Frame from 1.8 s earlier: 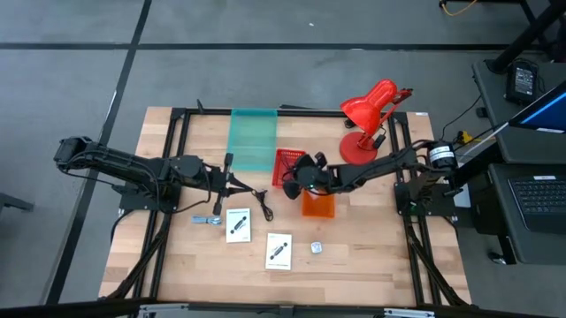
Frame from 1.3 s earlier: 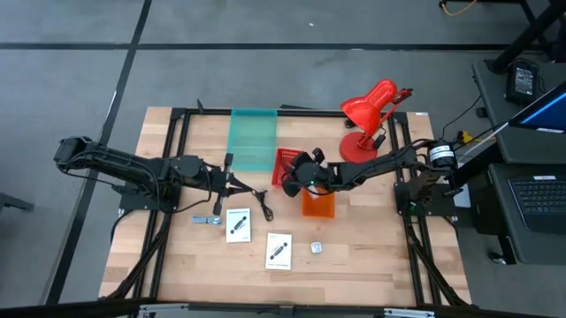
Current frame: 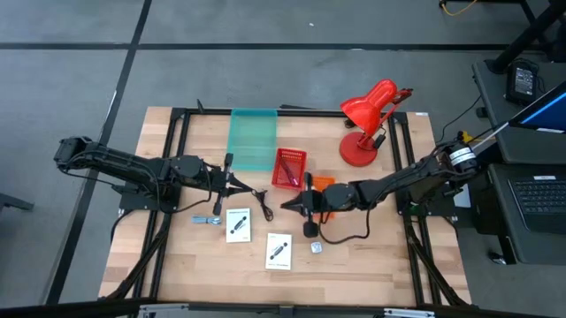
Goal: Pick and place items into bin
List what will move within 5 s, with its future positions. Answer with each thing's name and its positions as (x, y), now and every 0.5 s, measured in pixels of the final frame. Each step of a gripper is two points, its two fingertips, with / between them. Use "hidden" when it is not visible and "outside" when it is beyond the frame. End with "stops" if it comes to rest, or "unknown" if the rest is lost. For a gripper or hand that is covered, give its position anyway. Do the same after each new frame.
robot's left gripper: (252, 190)/(252, 190) (252, 190)/(252, 190) (252, 190)/(252, 190) (252, 190)/(252, 190) (252, 190)/(252, 190) (252, 190)/(252, 190) (252, 190)/(252, 190) (252, 190)/(252, 190) (244, 209)/(244, 209) (233, 225)/(233, 225) (235, 232)/(235, 232)
robot's right gripper: (281, 206)/(281, 206) (283, 211)/(283, 211) (281, 196)/(281, 196) (280, 187)/(280, 187) (281, 187)/(281, 187) (281, 187)/(281, 187) (281, 191)/(281, 190) (280, 191)/(280, 191) (269, 202)/(269, 202) (261, 204)/(261, 204) (264, 214)/(264, 214)

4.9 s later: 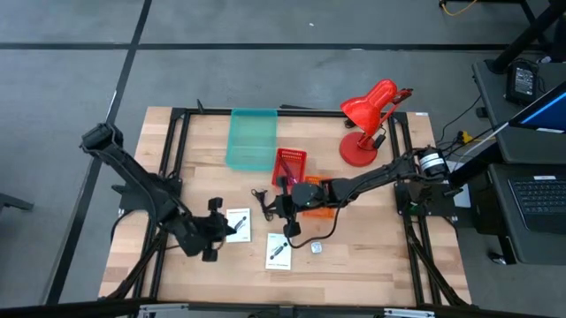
robot's left gripper: (236, 232)/(236, 232) (231, 229)/(231, 229) (225, 229)/(225, 229) (226, 225)/(226, 225) stops
robot's right gripper: (263, 211)/(263, 211) (263, 223)/(263, 223) stops

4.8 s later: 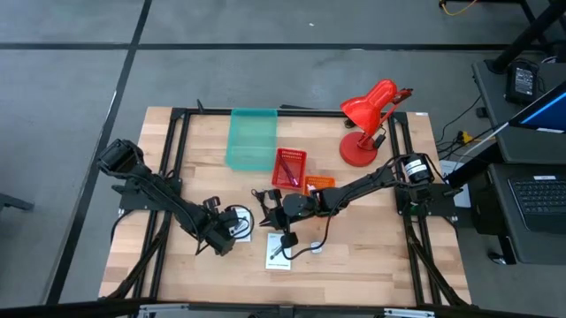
robot's right gripper: (260, 224)/(260, 224) (260, 225)/(260, 225) (260, 224)/(260, 224) (260, 224)/(260, 224) (260, 224)/(260, 224) (260, 225)/(260, 225) (261, 225)/(261, 225) (262, 228)/(260, 221) (257, 228)/(254, 220) (253, 223)/(250, 216) (255, 227)/(250, 221)

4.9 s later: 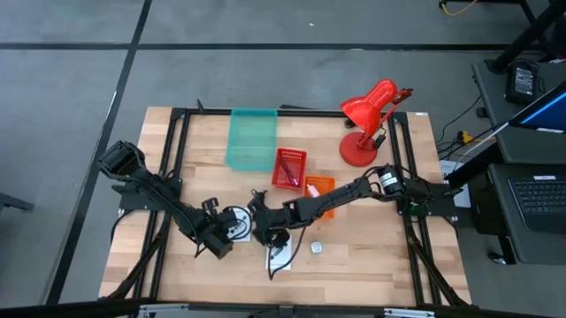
robot's right gripper: (255, 228)/(250, 221) (255, 227)/(251, 221) (253, 228)/(249, 222) (253, 225)/(248, 219) (251, 227)/(247, 221) (249, 227)/(245, 221) (249, 226)/(244, 220) (246, 223)/(242, 218) (243, 224)/(239, 218) (240, 224)/(236, 218) (238, 220)/(234, 214)

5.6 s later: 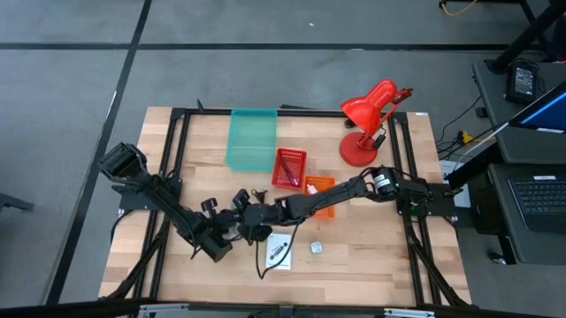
white product box: (236, 222) (239, 220) (247, 219) (254, 217) (254, 217) (258, 221) (254, 231) (249, 235) stops
robot's left gripper: (232, 221)/(232, 221) (236, 224)/(236, 225) (236, 225)/(236, 225) (238, 221)/(238, 221) (242, 214)/(242, 214) (250, 222)/(250, 222) (245, 235)/(245, 235) (244, 246)/(244, 246) (237, 236)/(237, 236) stops
robot's right gripper: (235, 218)/(231, 213) (235, 219)/(231, 213) (249, 215)/(246, 208) (269, 214)/(267, 207) (274, 217)/(274, 211) (272, 224)/(273, 218) (272, 228)/(273, 222) (272, 228)/(273, 222) (272, 230)/(272, 225) (269, 239)/(269, 239) (264, 245)/(264, 245)

